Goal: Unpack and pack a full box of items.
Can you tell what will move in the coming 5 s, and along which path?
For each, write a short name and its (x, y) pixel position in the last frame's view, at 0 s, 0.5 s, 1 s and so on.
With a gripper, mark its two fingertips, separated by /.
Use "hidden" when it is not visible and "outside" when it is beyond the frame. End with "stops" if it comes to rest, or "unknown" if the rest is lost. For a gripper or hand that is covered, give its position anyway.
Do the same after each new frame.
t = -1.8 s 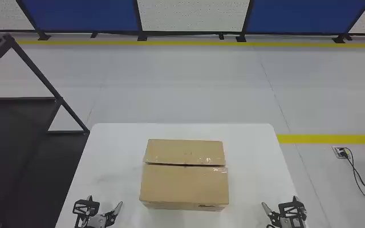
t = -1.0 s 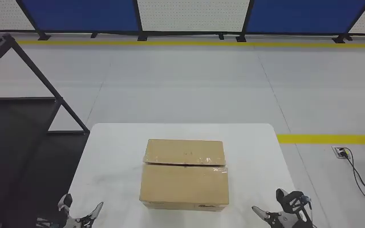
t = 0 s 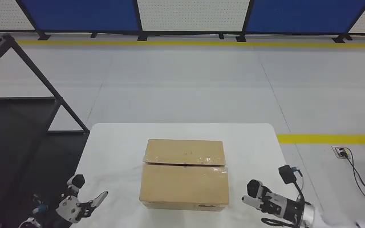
robot's left gripper: (78, 175)/(108, 195) (85, 170)/(108, 192) (88, 166)/(111, 180) (90, 167)/(112, 179) (90, 167)/(112, 179) (90, 167)/(112, 179) (90, 167)/(112, 179) (90, 167)/(112, 179) (90, 167)/(112, 179) (90, 167)/(112, 179) (93, 167)/(111, 182)
robot's right gripper: (244, 200)/(249, 185) (243, 183)/(241, 178) (236, 177)/(232, 175) (231, 176)/(226, 174) (241, 201)/(221, 189) outside/(217, 223) outside/(220, 225) outside/(216, 225) outside/(220, 221) outside/(225, 198) (232, 174)/(214, 178)

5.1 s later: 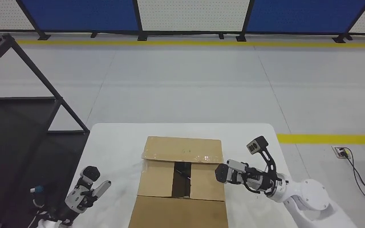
robot's left gripper: (93, 168)/(109, 184) (95, 168)/(110, 185) (90, 169)/(103, 183) (89, 170)/(101, 184) (81, 173)/(89, 186) (83, 175)/(91, 191) (81, 175)/(89, 190) (83, 174)/(91, 187) (83, 173)/(91, 184) (82, 173)/(91, 183) (66, 169)/(76, 174)
robot's right gripper: (230, 161)/(216, 172) (224, 163)/(213, 176) (223, 146)/(218, 169) (223, 132)/(211, 154) (213, 110)/(206, 130) (213, 109)/(206, 130) (212, 96)/(210, 119) (210, 103)/(212, 127) (203, 110)/(211, 132) (210, 96)/(207, 120) (196, 124)/(193, 143)

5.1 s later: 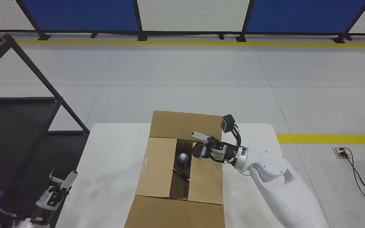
robot's left gripper: (63, 169)/(75, 173) (66, 169)/(79, 174) (64, 172)/(78, 178) (62, 175)/(75, 179) (61, 176)/(73, 180) (59, 177)/(72, 180) (61, 174)/(73, 177) (60, 173)/(78, 177) (65, 175)/(85, 182) (73, 176)/(95, 181) (77, 177)/(100, 182)
robot's right gripper: (194, 131)/(193, 149) (185, 141)/(190, 156) (163, 155)/(180, 166) (148, 153)/(163, 164) (134, 144)/(148, 156) (124, 148)/(139, 159) (122, 145)/(133, 157) (100, 148)/(118, 158) (88, 150)/(110, 158) (90, 148)/(111, 157) (92, 150)/(112, 158)

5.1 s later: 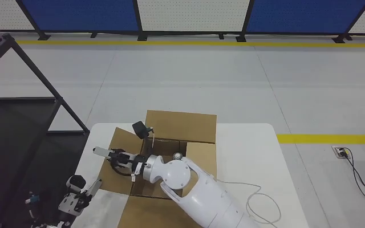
robot's left gripper: (77, 177)/(101, 181) (76, 176)/(99, 180) (74, 180)/(84, 183) (76, 184)/(85, 179) (94, 194)/(98, 186) (100, 190)/(103, 178) (103, 186)/(107, 173) (111, 185)/(113, 172) (108, 177)/(103, 161) (98, 180)/(92, 167) (82, 189)/(76, 187)
robot's right gripper: (94, 148)/(113, 157) (106, 143)/(123, 151) (108, 144)/(126, 153) (109, 143)/(126, 153) (111, 143)/(128, 153) (110, 146)/(127, 154) (108, 146)/(126, 155) (110, 146)/(127, 155) (110, 145)/(128, 154) (111, 145)/(129, 154) (93, 156)/(116, 163)

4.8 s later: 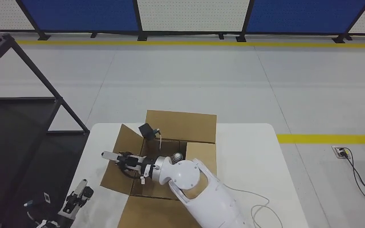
robot's left gripper: (87, 189)/(84, 181) (63, 189)/(63, 190) (69, 192)/(82, 181) (82, 191)/(99, 179) (90, 194)/(110, 182) (95, 196)/(117, 185) (77, 192)/(97, 180) (60, 187)/(83, 184) (70, 167)/(94, 188) (126, 149)/(136, 166) (127, 150)/(138, 163)
robot's right gripper: (103, 152)/(123, 160) (90, 153)/(115, 160) (90, 158)/(116, 165) (92, 161)/(119, 166) (89, 158)/(113, 162) (118, 157)/(126, 157) (139, 152)/(142, 155) (147, 148)/(149, 152) (175, 154)/(173, 155) (230, 163)/(222, 163) (230, 163)/(222, 163)

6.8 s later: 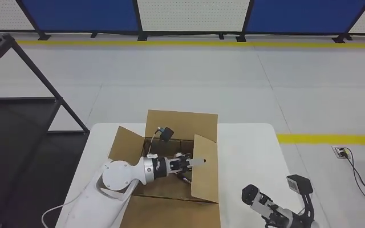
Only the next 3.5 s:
robot's left gripper: (193, 161)/(204, 160) (209, 153)/(223, 150) (223, 149)/(240, 143) (229, 148)/(247, 142) (215, 135)/(222, 131) (208, 135)/(212, 135) (190, 125)/(194, 128) (157, 144)/(160, 152)
robot's right gripper: (254, 205)/(244, 190) outside/(233, 199) (227, 225)/(227, 193) (222, 200)/(236, 186) (239, 188)/(252, 186) (235, 190)/(248, 187) (224, 182)/(238, 181) (228, 179)/(241, 179)

